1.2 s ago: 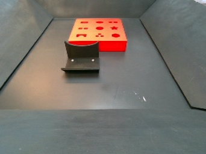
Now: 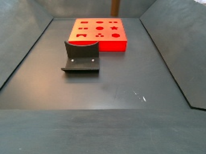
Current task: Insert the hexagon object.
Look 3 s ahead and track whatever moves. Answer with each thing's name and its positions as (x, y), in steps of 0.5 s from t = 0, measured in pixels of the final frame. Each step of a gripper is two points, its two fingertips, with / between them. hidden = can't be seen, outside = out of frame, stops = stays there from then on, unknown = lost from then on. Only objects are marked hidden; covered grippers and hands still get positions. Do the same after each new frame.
brown hexagonal peg: (116, 2) (120, 15) (119, 18) (118, 21) (118, 24) (118, 30) (118, 34)
robot gripper: outside (116, 12)/(126, 11) (115, 15)/(124, 13) (114, 18)/(123, 16) (113, 22)/(123, 20) (114, 27)/(123, 26) (114, 32)/(123, 30)

